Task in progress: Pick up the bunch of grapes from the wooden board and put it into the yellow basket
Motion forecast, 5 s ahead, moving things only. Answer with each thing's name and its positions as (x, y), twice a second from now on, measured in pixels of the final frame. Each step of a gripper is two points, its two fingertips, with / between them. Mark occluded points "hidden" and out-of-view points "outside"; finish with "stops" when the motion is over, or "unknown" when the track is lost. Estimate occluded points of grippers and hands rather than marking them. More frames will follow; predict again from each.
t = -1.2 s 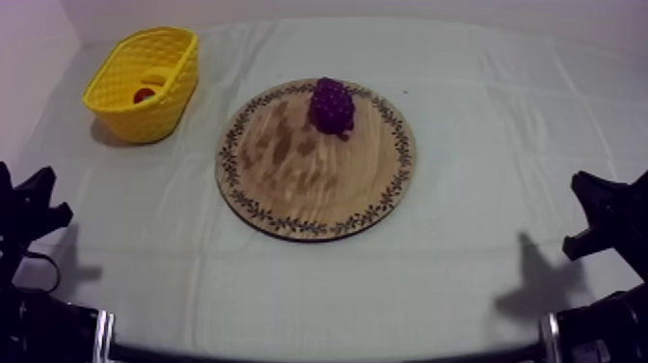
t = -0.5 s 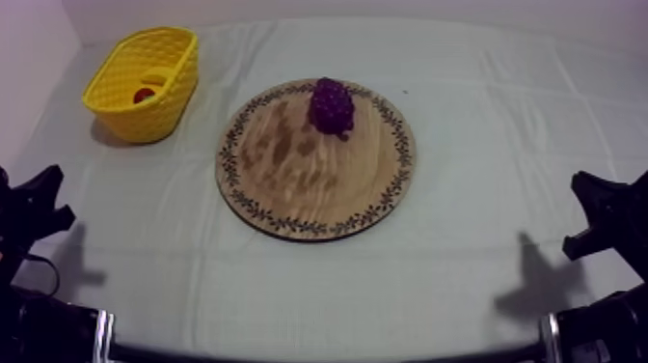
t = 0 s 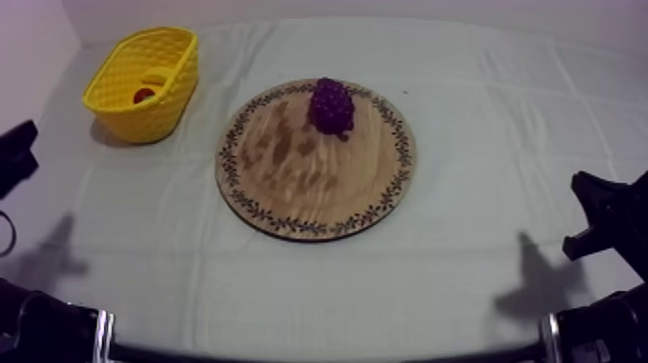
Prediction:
purple bunch of grapes: (332, 106) (332, 106) (332, 106) (332, 106) (332, 106) (332, 106) (332, 106) (332, 106) (333, 106) (330, 99) (312, 73)
robot's left gripper: (37, 129)/(37, 129) (65, 34)/(65, 34) outside outside (329, 26)/(329, 26) (292, 34)/(358, 31) (290, 58)/(361, 55) (301, 93)/(364, 89) (300, 113)/(359, 111) (311, 113)/(352, 114) (301, 86)/(344, 84)

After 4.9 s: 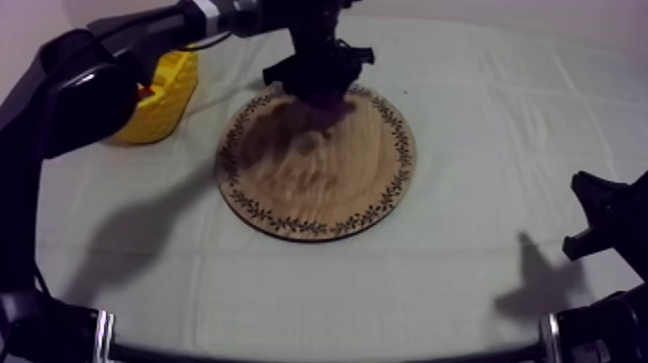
purple bunch of grapes: (324, 83) (264, 34) (154, 25) (116, 24) (131, 39) (141, 48) (145, 62) (151, 83) stops
small red fruit: (145, 98) (145, 98) (145, 98) (145, 98) (145, 98) (145, 98) (141, 102) (134, 107) stops
robot's left gripper: (306, 97)/(347, 96) (249, 47)/(296, 42) (131, 41)/(177, 37) (105, 23)/(146, 19) (127, 45)/(164, 40) (138, 65)/(173, 61) (126, 58)/(178, 47) (106, 24)/(130, 13) outside (10, 57)/(10, 57) (44, 153)/(44, 153)

